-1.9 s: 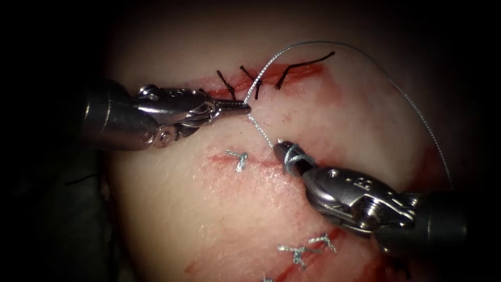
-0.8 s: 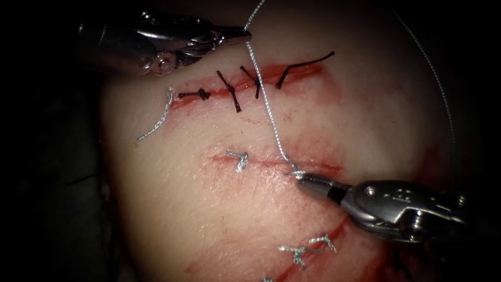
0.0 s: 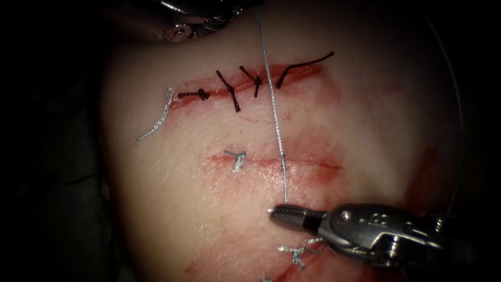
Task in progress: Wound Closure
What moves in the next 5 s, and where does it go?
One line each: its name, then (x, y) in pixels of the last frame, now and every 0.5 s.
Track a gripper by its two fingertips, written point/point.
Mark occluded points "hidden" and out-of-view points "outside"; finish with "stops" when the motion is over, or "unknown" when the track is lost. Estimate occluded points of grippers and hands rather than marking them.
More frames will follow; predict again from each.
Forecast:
light blue suture thread: (325, 102) (326, 102) (325, 107) (317, 114) (309, 114) (308, 114) (311, 112) (328, 106) (326, 109) (330, 122) (333, 124)
left gripper: (261, 2)/(261, 5) (269, 4)/(270, 8) (272, 4)/(273, 8) (289, 9)/(290, 14) (317, 21)/(318, 26) (312, 33)/(312, 38) (288, 72)/(288, 76) (261, 103)/(261, 107) (251, 112)/(251, 117) (270, 138)/(270, 143) (281, 140)/(281, 144)
right gripper: (272, 209)/(270, 215) (273, 211)/(271, 217) (272, 224)/(269, 230) (284, 212)/(282, 219) (296, 150)/(293, 156) (271, 106)/(268, 111) (254, 78)/(251, 83) (257, 66)/(253, 70) (263, 81)/(260, 86) (259, 122)/(259, 128) (262, 158)/(263, 163)

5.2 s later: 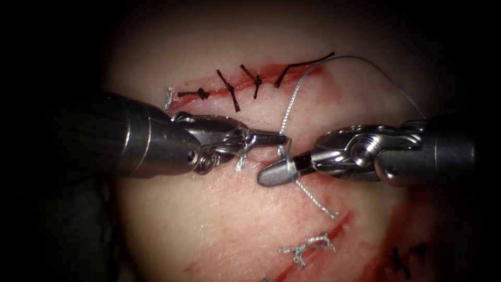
light blue suture thread: (335, 124) (344, 125) (344, 126) (344, 127) (344, 127) (344, 127) (344, 127) (344, 127) (344, 127) (343, 129) (342, 131)
left gripper: (287, 138)/(287, 143) (296, 144)/(296, 149) (296, 143)/(296, 148) (297, 142)/(297, 147) (299, 143)/(299, 147) (299, 143)/(299, 147) (299, 143)/(299, 147) (299, 143)/(299, 147) (299, 143)/(299, 147) (290, 154)/(289, 159) (280, 166)/(279, 171)
right gripper: (258, 176)/(260, 182) (282, 162)/(287, 167) (284, 179)/(290, 184) (282, 188)/(292, 193) (300, 186)/(310, 189) (299, 188)/(309, 191) (298, 195)/(308, 197) (300, 195)/(311, 197) (299, 196)/(308, 197) (295, 176)/(302, 178) (290, 156)/(296, 159)

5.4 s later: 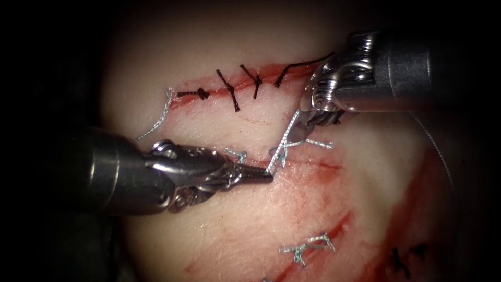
light blue suture thread: (341, 133) (337, 148) (335, 164) (338, 180) (338, 188) (333, 184) (328, 159) (324, 135) (326, 112) (324, 107) (328, 114)
left gripper: (272, 175)/(272, 180) (272, 210)/(271, 214) (273, 242)/(271, 246) (284, 271)/(283, 276) (282, 279)/(280, 281) (279, 277)/(277, 281) (270, 225)/(269, 230) (261, 172)/(261, 177) (278, 134)/(278, 139) (272, 122)/(272, 126) (277, 147)/(277, 152)
right gripper: (287, 139)/(291, 143) (283, 128)/(287, 132) (282, 121)/(287, 125) (290, 127)/(294, 131) (290, 132)/(294, 136) (279, 128)/(283, 132) (306, 108)/(304, 134) (333, 89)/(324, 137) (253, 162)/(252, 168) (238, 171)/(237, 178) (245, 159)/(244, 165)

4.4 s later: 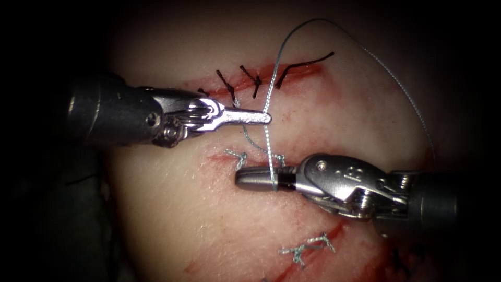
light blue suture thread: (323, 106) (329, 114) (325, 115) (322, 117) (321, 118) (321, 118) (321, 118) (321, 118) (321, 119) (321, 119) (318, 105)
left gripper: (271, 116)/(271, 121) (279, 145)/(279, 150) (271, 156)/(271, 161) (263, 168)/(263, 172) (264, 170)/(264, 175) (267, 172)/(267, 177) (267, 173)/(267, 178) (268, 172)/(268, 177) (270, 173)/(270, 178) (269, 171)/(269, 176) (251, 124)/(251, 129)
right gripper: (236, 174)/(236, 181) (243, 161)/(242, 168) (254, 149)/(252, 156) (266, 137)/(263, 144) (265, 136)/(260, 144) (262, 134)/(256, 143) (257, 128)/(249, 138) (247, 139)/(241, 147) (241, 140)/(237, 147) (245, 145)/(242, 151) (277, 148)/(274, 154)

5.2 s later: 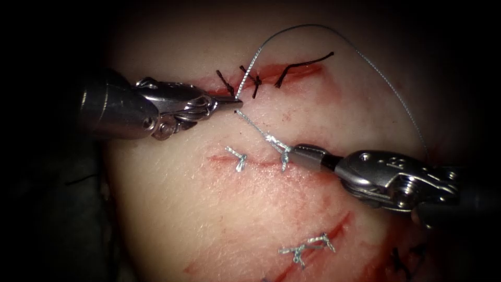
light blue suture thread: (317, 98) (317, 98) (319, 106) (317, 103) (316, 102) (314, 99) (318, 103) (321, 107) stops
left gripper: (242, 101)/(242, 106) (258, 75)/(258, 80) (264, 69)/(265, 74) (261, 65)/(262, 70) (260, 62)/(261, 67) (261, 54)/(261, 59) (276, 61)/(277, 65) (293, 65)/(294, 70) (306, 61)/(306, 66) (310, 57)/(310, 61) (310, 55)/(310, 60)
right gripper: (291, 148)/(289, 155) (293, 191)/(291, 198) (284, 206)/(284, 213) (272, 201)/(272, 209) (273, 209)/(273, 224) (282, 223)/(283, 259) (311, 177)/(310, 223) (315, 137)/(309, 178) (294, 127)/(282, 160) (274, 125)/(261, 154) (258, 123)/(245, 151)

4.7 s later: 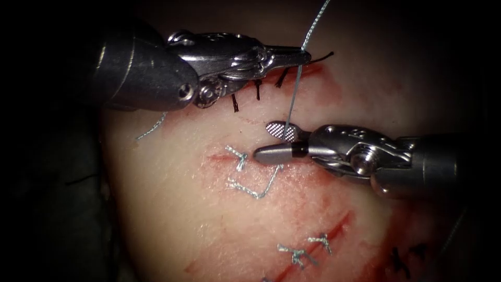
light blue suture thread: (319, 110) (319, 110) (319, 110) (320, 110) (321, 111) (318, 114) (301, 116) (291, 118) stops
left gripper: (310, 55)/(310, 60) (311, 56)/(311, 60) (311, 56)/(311, 61) (312, 58)/(312, 63) (303, 55)/(303, 60) (269, 47)/(273, 59) (192, 53)/(214, 93) (182, 99)/(204, 140) (254, 181)/(253, 190) (260, 172)/(259, 180) (266, 163)/(265, 170)
right gripper: (266, 127)/(254, 155) (253, 121)/(240, 149) (244, 123)/(230, 151) (238, 126)/(230, 146) (241, 126)/(240, 133) (262, 117)/(259, 126) (307, 114)/(295, 138) (332, 114)/(315, 147) (327, 119)/(310, 153) (322, 122)/(305, 160) (317, 126)/(300, 167)

